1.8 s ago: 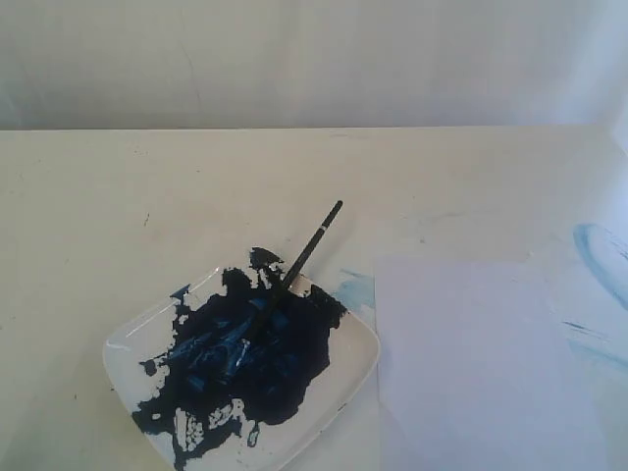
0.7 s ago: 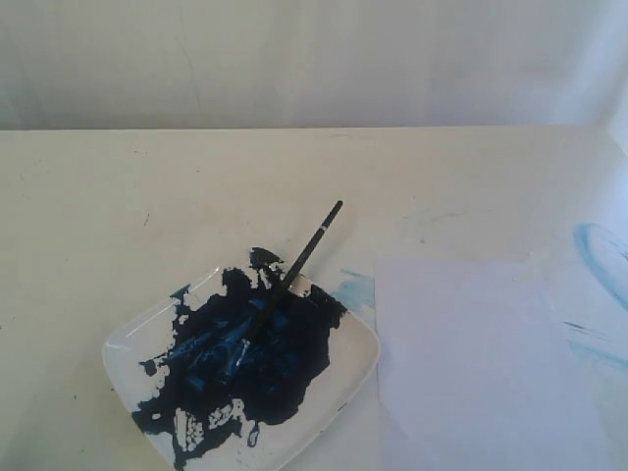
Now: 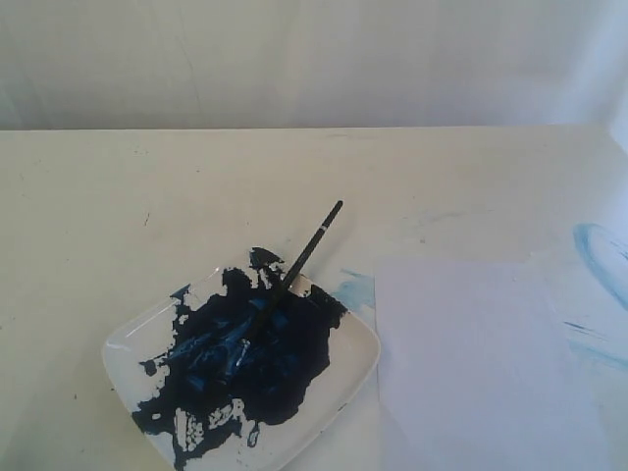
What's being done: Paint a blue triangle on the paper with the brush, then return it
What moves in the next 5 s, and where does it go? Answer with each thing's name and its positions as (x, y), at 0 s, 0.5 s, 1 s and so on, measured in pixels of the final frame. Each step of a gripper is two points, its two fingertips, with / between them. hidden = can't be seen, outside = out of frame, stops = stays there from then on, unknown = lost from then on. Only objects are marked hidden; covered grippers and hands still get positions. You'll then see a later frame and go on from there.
black paintbrush: (282, 292) (282, 292) (282, 292) (282, 292) (282, 292) (282, 292) (282, 292) (282, 292) (282, 292) (283, 284) (292, 242)
right gripper: outside outside outside (330, 209)/(349, 222) (303, 230)/(331, 250) (289, 243)/(319, 265) (294, 243)/(316, 261) (296, 241)/(314, 257) (294, 245)/(309, 259) (293, 238)/(306, 250) (301, 190)/(310, 199)

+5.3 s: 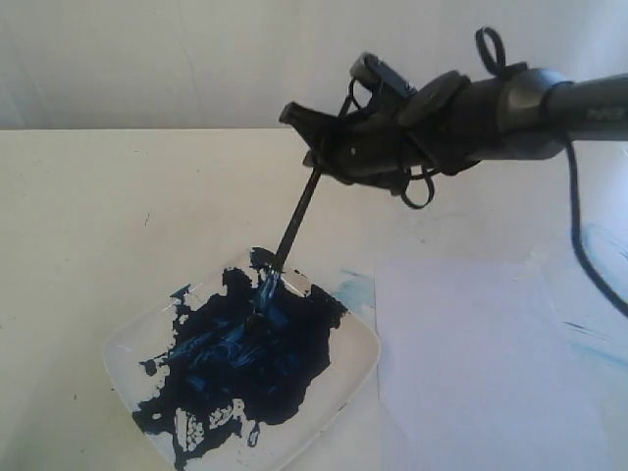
black paintbrush: (297, 217) (279, 186) (260, 154) (248, 133) (261, 150) (274, 167) (286, 184) (284, 205) (281, 201) (280, 196) (323, 191)
right gripper: (305, 161)/(313, 168) (269, 108)/(274, 117) (233, 54)/(235, 66) (206, 20)/(206, 34) (213, 61)/(214, 75) (225, 97)/(226, 112) (244, 127)/(245, 141) (244, 155)/(245, 167) (240, 151)/(241, 163) (240, 146)/(241, 158) (285, 138)/(285, 153)

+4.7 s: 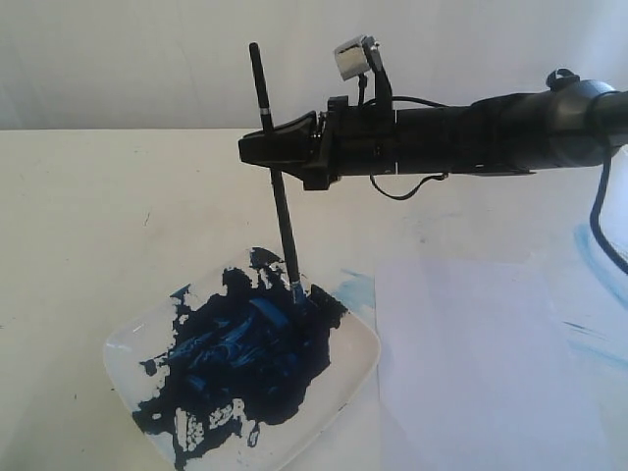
black paintbrush: (280, 194) (353, 189) (426, 184) (498, 179) (523, 160) (548, 141) (571, 130) (595, 118) (611, 134) (616, 143) (619, 150)
right gripper: (239, 144)/(240, 156) (315, 133)/(315, 152) (391, 123)/(390, 148) (467, 112)/(464, 143) (488, 86)/(483, 110) (508, 61)/(502, 77) (539, 33)/(533, 44) (570, 6)/(563, 11) outside outside outside
left gripper: outside outside outside outside outside outside outside (148, 130)/(147, 113) (110, 107)/(116, 93) (129, 210)/(139, 198) (345, 342)/(359, 328)

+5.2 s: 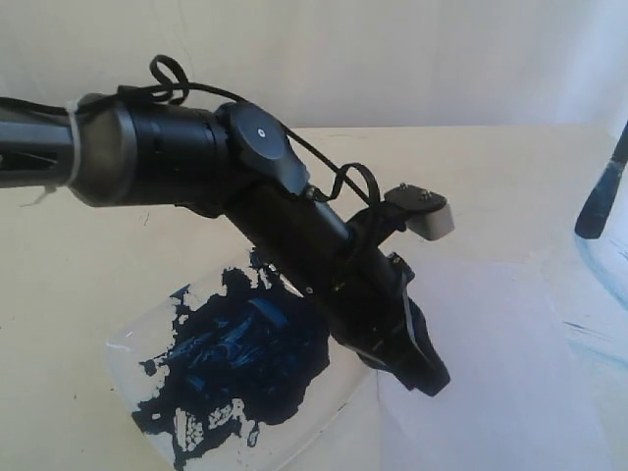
black paintbrush: (620, 153) (607, 136) (599, 140) (599, 140) (593, 150) (588, 159) (521, 105) (516, 139) (510, 150) (506, 159) (505, 168)
right gripper: outside (584, 17)/(575, 37) (562, 38)/(554, 58) (562, 38)/(554, 58) (563, 41)/(554, 60) (563, 44)/(553, 62) (490, 30)/(481, 50) (481, 87)/(472, 106) (471, 109)/(464, 128) (465, 120)/(459, 138) (462, 129)/(457, 147)
left gripper: (432, 394)/(447, 380) (440, 469)/(456, 469) (420, 469)/(437, 469) (413, 469)/(430, 469) stops

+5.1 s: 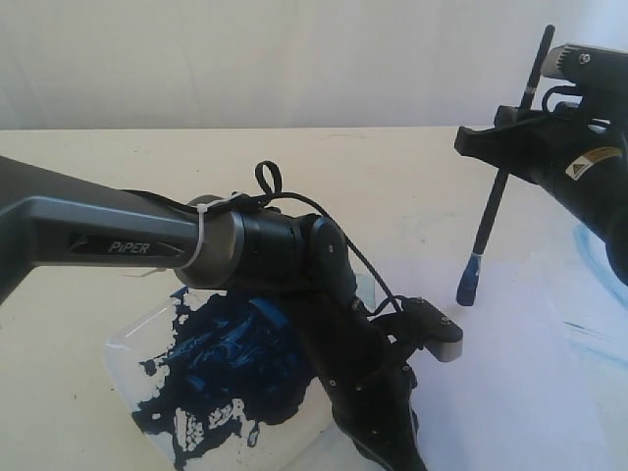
black paintbrush: (504, 170) (505, 175) (506, 182) (513, 183) (529, 180) (524, 172) (515, 168) (517, 180) (533, 178) (533, 174) (515, 180)
right gripper: (461, 131)/(456, 148) (459, 137)/(454, 155) (457, 148)/(454, 166) (460, 148)/(458, 167) (471, 146)/(468, 163) (471, 134)/(468, 152) (469, 126)/(464, 143) (468, 136)/(464, 154) (479, 133)/(475, 151) (483, 126)/(478, 144) (468, 133)/(464, 151)

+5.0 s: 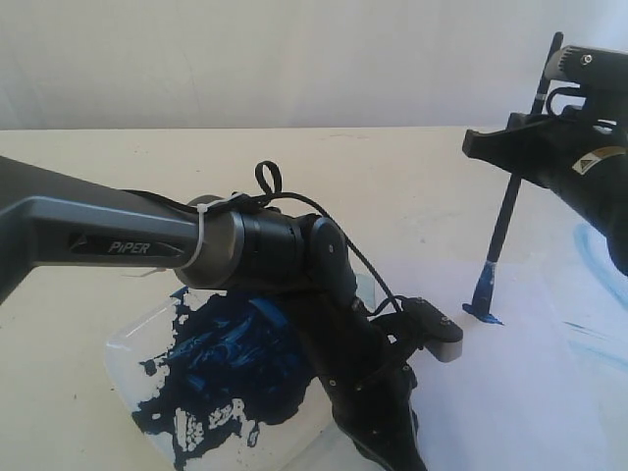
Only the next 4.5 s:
black paintbrush: (515, 180) (521, 186) (539, 191) (559, 182) (579, 173) (546, 177) (514, 181) (481, 184) (448, 205) (443, 210)
right gripper: (468, 133)/(464, 151) (469, 144)/(465, 161) (480, 147)/(477, 165) (497, 135)/(494, 153) (513, 123)/(510, 141) (494, 123)/(491, 141) (475, 124)/(472, 140) (456, 125)/(453, 139) (420, 146)/(419, 161) (415, 150)/(414, 164)

